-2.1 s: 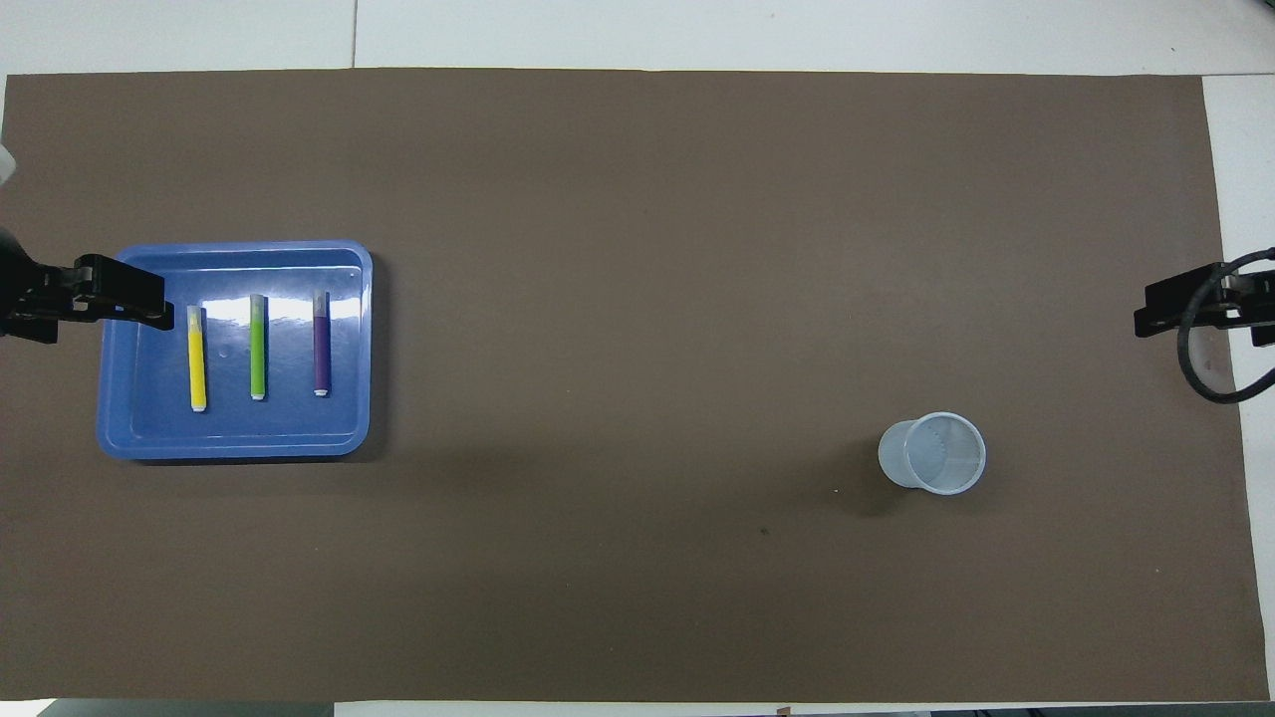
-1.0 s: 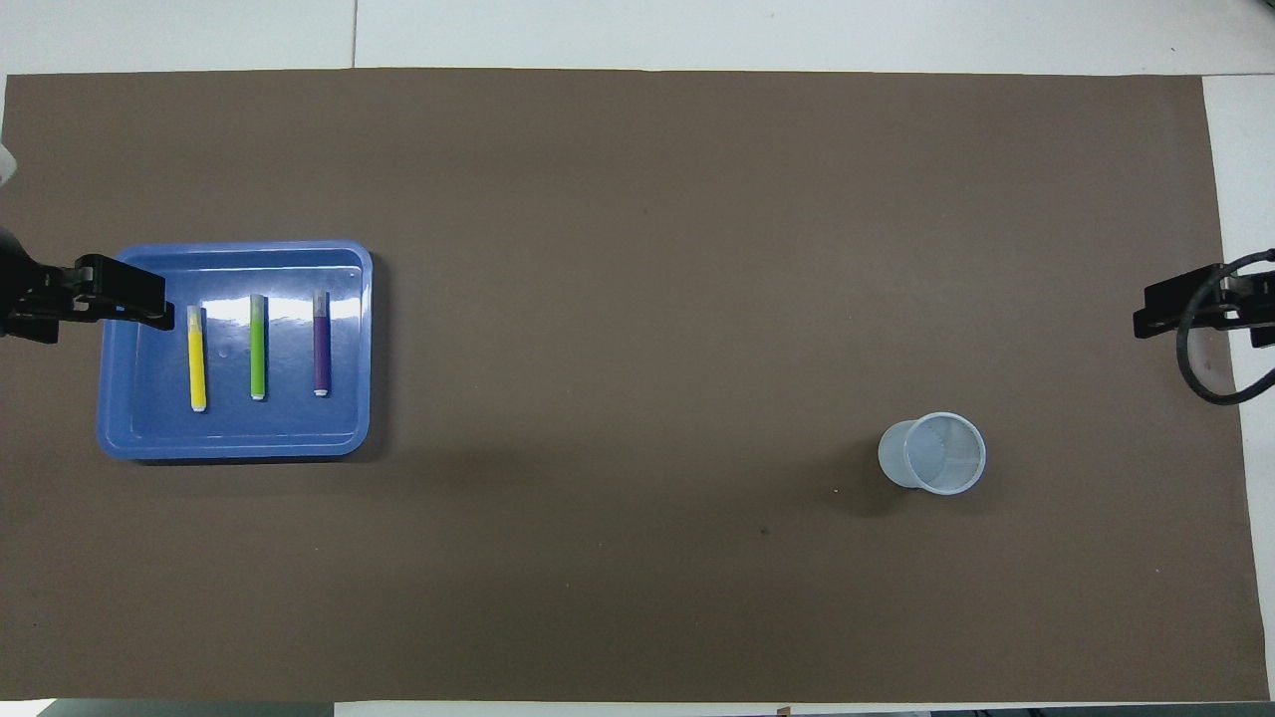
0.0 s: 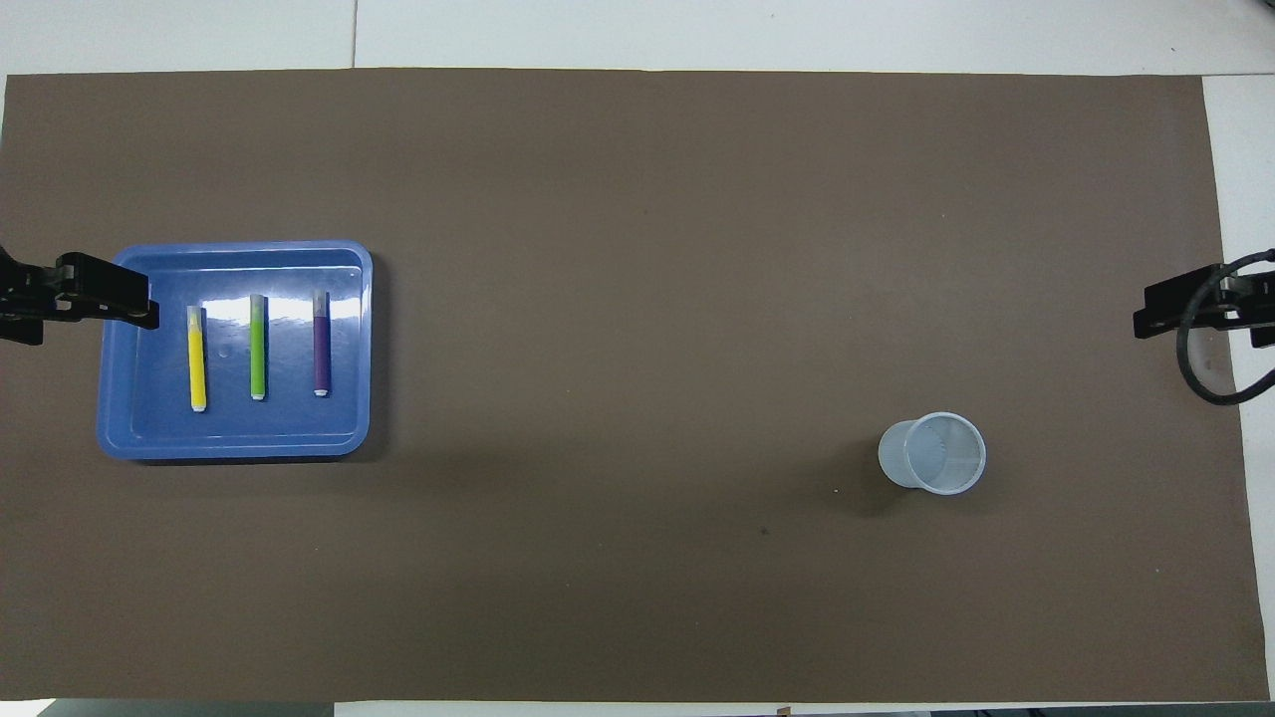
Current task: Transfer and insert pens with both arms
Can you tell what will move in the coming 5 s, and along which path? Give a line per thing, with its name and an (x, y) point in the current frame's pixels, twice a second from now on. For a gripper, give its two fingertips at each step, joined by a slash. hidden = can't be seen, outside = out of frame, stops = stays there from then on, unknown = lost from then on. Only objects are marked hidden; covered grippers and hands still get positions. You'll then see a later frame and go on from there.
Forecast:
yellow pen: (197, 358) (197, 358) (197, 358) (197, 358) (197, 358) (197, 358) (197, 359) (190, 359) (175, 343) (276, 324) (416, 311)
robot's left gripper: (146, 315)/(36, 330) (162, 332)/(58, 347) (150, 328)/(63, 335) (183, 333)/(112, 337) (215, 342)/(160, 344) (212, 343)/(169, 344) (203, 344)/(177, 345) (197, 343)/(184, 344) (181, 319)/(168, 321) (271, 296)/(260, 307) (415, 294)/(408, 311)
robot's right gripper: (1250, 330)/(1140, 321) (1250, 330)/(1140, 321) (1250, 330)/(1140, 321) (1250, 330)/(1140, 321) (1248, 328)/(1138, 320) (1219, 316)/(1115, 306) (1102, 287)/(1030, 243) (988, 287)/(949, 217) (883, 263)/(870, 170) (856, 251)/(850, 154) (822, 259)/(810, 164)

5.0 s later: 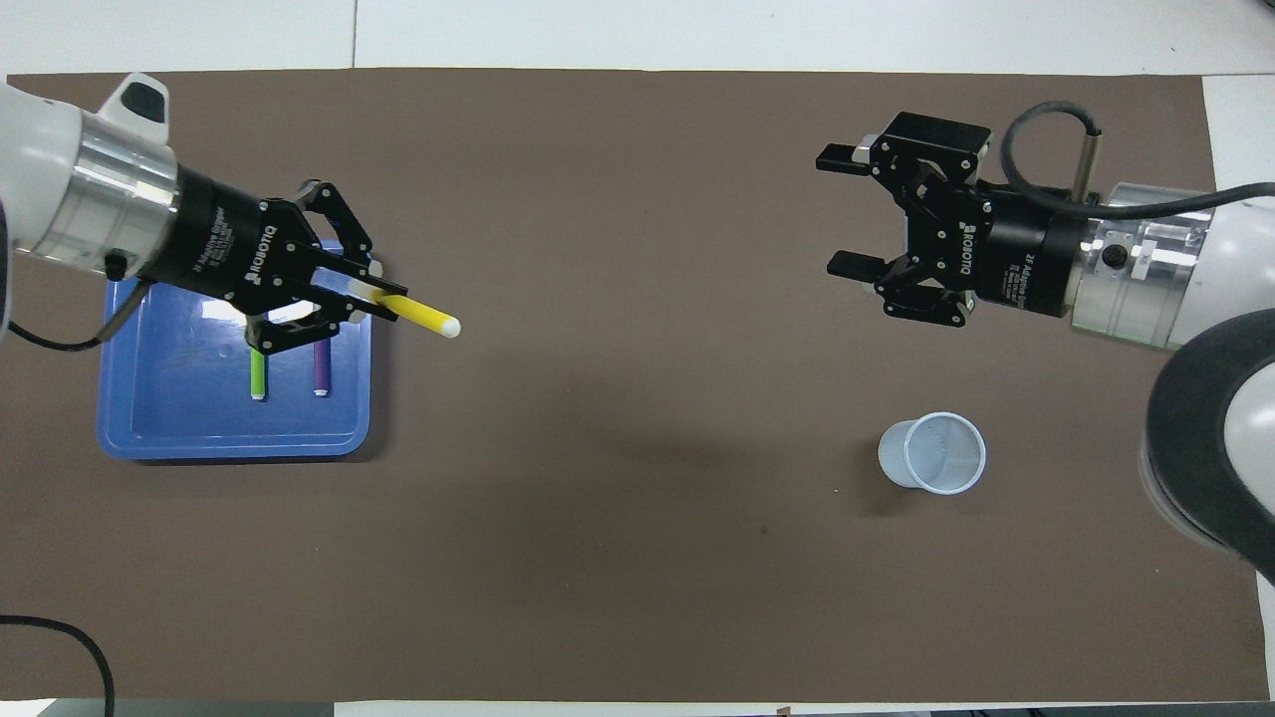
yellow pen: (404, 309) (576, 333) (656, 340) (669, 343) (675, 343) (675, 343) (675, 342) (675, 339) (696, 332) (796, 335) (952, 359)
robot's left gripper: (403, 292)/(397, 309) (562, 312)/(557, 331) (644, 339)/(641, 358) (654, 333)/(653, 353) (656, 331)/(656, 350) (659, 331)/(658, 350) (659, 329)/(659, 349) (656, 326)/(656, 345) (656, 319)/(656, 354) (641, 278)/(640, 388) (552, 259)/(539, 362)
robot's right gripper: (825, 258)/(813, 162) (789, 304)/(747, 230) (773, 349)/(717, 283) (759, 360)/(692, 303) (731, 346)/(691, 313) (708, 350)/(678, 327) (710, 344)/(682, 323) (706, 336)/(691, 324) (708, 334)/(695, 323) (824, 329)/(809, 324) (986, 346)/(969, 347)

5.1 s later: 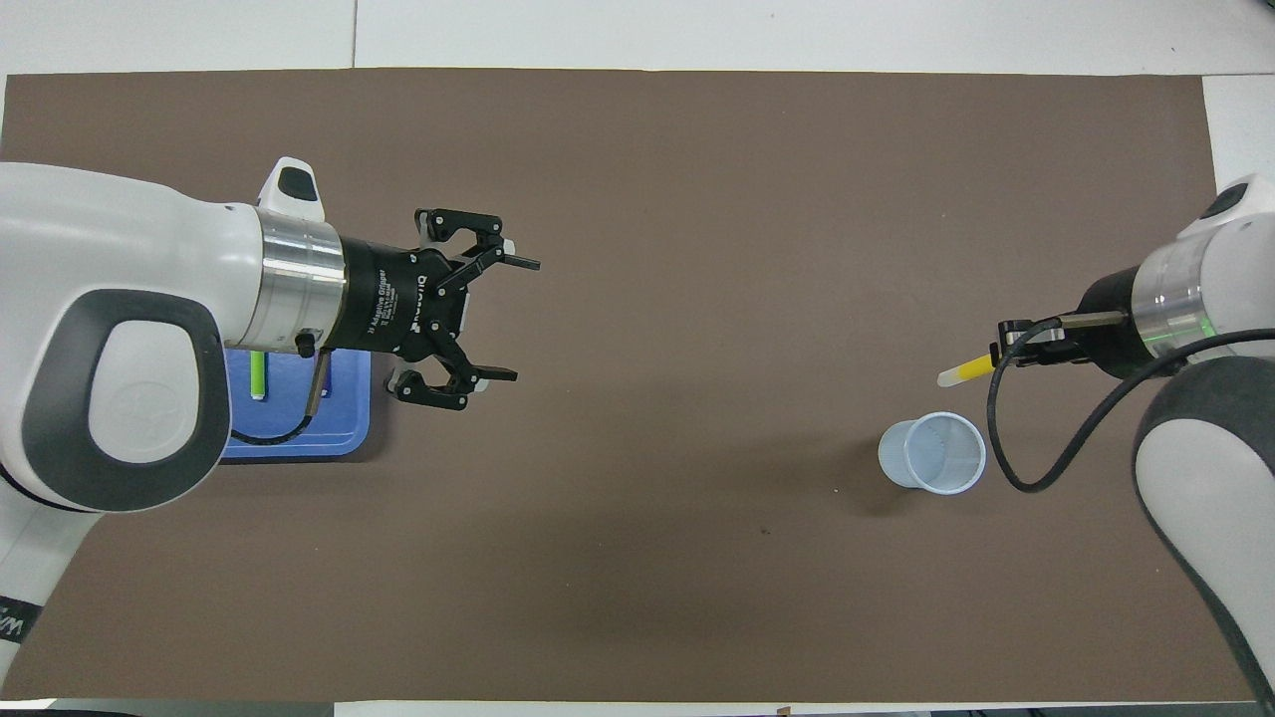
yellow pen: (986, 364) (994, 419) (986, 436) (960, 437) (934, 438) (929, 440) (933, 435) (939, 429) (937, 426) (926, 432) hidden
green pen: (257, 347) (257, 347) (257, 347) (257, 347) (257, 347) (257, 347) (255, 347) (253, 347) (241, 340) (250, 328) (362, 333)
robot's left gripper: (530, 265)/(511, 366) (402, 290)/(356, 367) (309, 318)/(238, 355) (279, 327)/(208, 336) (272, 328)/(204, 331) (278, 334)/(218, 332) (278, 336)/(224, 335) (263, 338)/(244, 337) (253, 333)/(241, 332) (258, 307)/(245, 313) (365, 315)/(355, 329)
robot's right gripper: (1010, 351)/(993, 351) (1023, 405)/(1007, 405) (1019, 419)/(1003, 420) (987, 418)/(972, 420) (957, 423)/(942, 424) (951, 426)/(936, 427) (976, 423)/(917, 427) (995, 390)/(911, 396) (913, 390)/(844, 364) (799, 366)/(753, 308) (684, 368)/(648, 296)

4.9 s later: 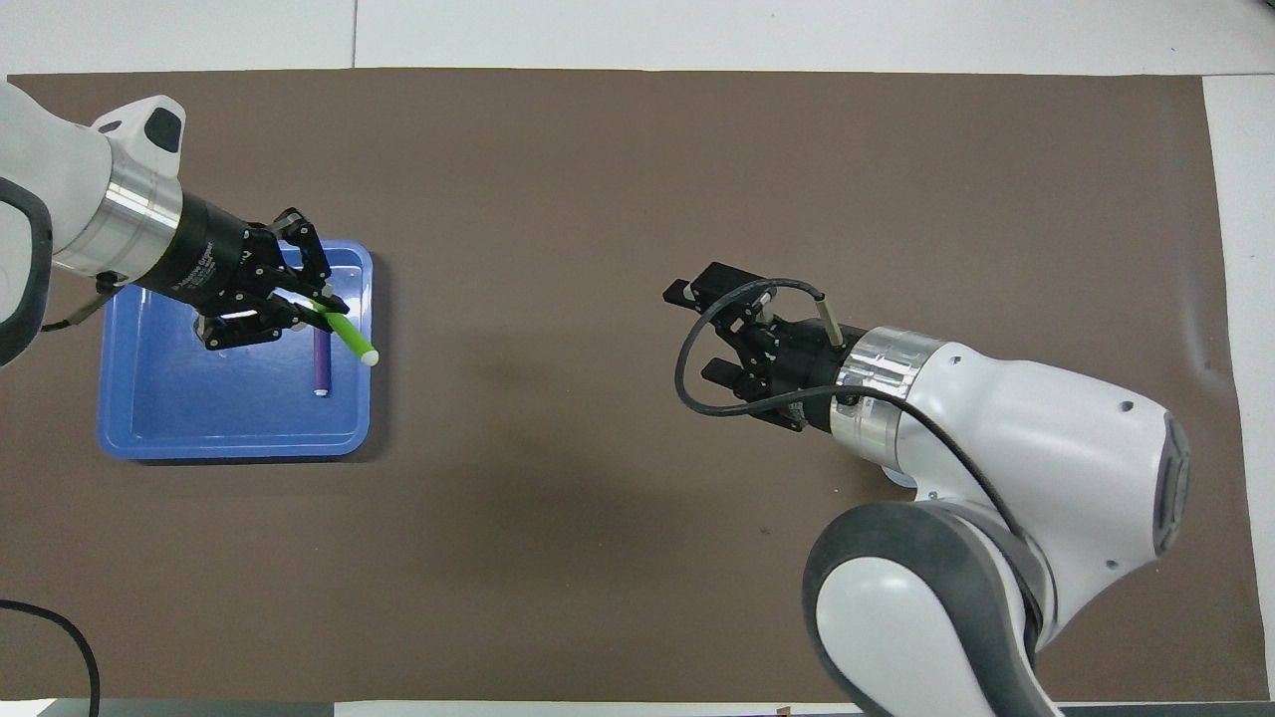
green pen: (339, 325) (458, 366) (515, 372) (551, 380) (553, 378) (569, 376) (772, 350) (967, 409) (993, 449) (968, 456) (942, 441)
robot's left gripper: (337, 306)/(327, 319) (469, 357)/(463, 374) (532, 359)/(528, 377) (548, 369)/(544, 387) (547, 365)/(543, 383) (552, 356)/(546, 385) (521, 314)/(495, 410) (356, 317)/(300, 387) (309, 326)/(237, 354) (338, 332)/(269, 339) (343, 342)/(290, 346)
robot's right gripper: (705, 362)/(670, 292) (626, 395)/(584, 322) (608, 407)/(559, 356) (605, 390)/(561, 360) (592, 378)/(569, 363) (598, 372)/(584, 364) (820, 331)/(805, 326) (1000, 381)/(982, 384) (1018, 425)/(1002, 429) (998, 436)/(983, 438) (1018, 406)/(947, 416)

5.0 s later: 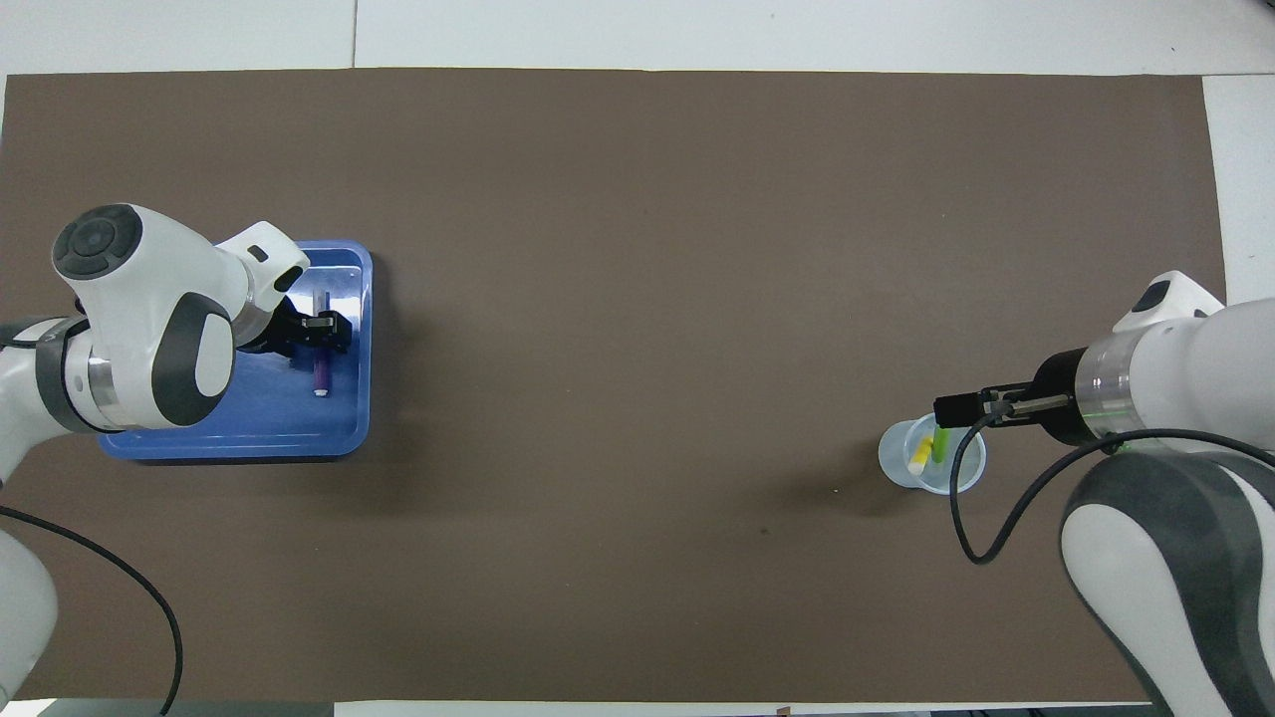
purple pen: (321, 345) (318, 345) (311, 342) (310, 339) (380, 362) (487, 396) (519, 399) (525, 400) (555, 399) (608, 397) (813, 393)
robot's left gripper: (341, 343)/(292, 346) (321, 342)/(307, 343) (321, 344)/(308, 345) (313, 328)/(300, 334) (376, 339)/(365, 353) (515, 397)/(508, 415) (527, 384)/(522, 403) (532, 388)/(527, 406) (537, 393)/(532, 411) (535, 364)/(517, 430) (486, 338)/(444, 429)
robot's right gripper: (1016, 401)/(940, 410) (884, 373)/(828, 329) (720, 356)/(682, 281) (716, 358)/(678, 282) (662, 394)/(617, 321) (603, 428)/(548, 363) (592, 437)/(535, 385) (576, 431)/(540, 403) (562, 422)/(549, 412) (592, 421)/(579, 412) (852, 383)/(836, 382)

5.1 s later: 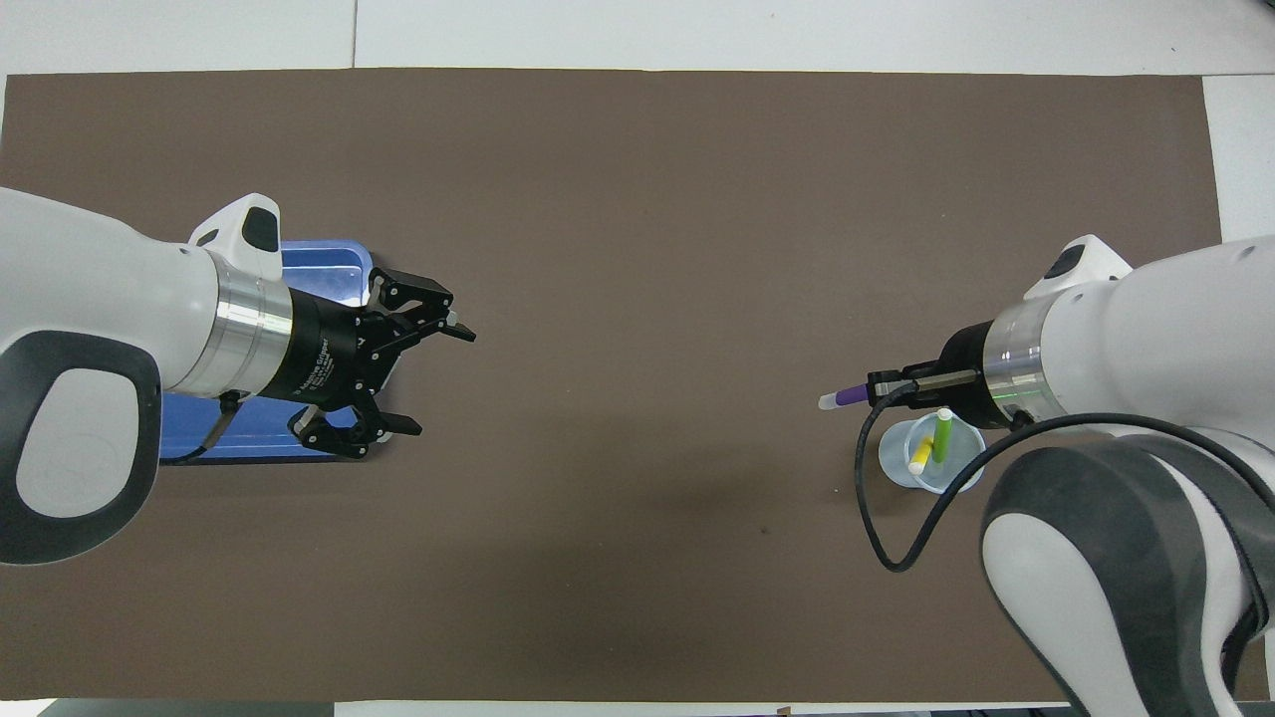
purple pen: (869, 392) (956, 437) (943, 454) stops
robot's left gripper: (464, 334)/(416, 420) (296, 349)/(202, 388) (148, 376)/(26, 381) (176, 337)/(64, 337) (182, 328)/(72, 328) (177, 339)/(65, 339) stops
robot's right gripper: (886, 389)/(870, 391) (990, 418)/(974, 426) (974, 435)/(959, 442) (985, 430)/(941, 452) (1033, 408)/(948, 451) (1143, 373)/(1041, 410) (1260, 327)/(1144, 346) outside/(1161, 353) (1252, 327)/(1139, 339) stops

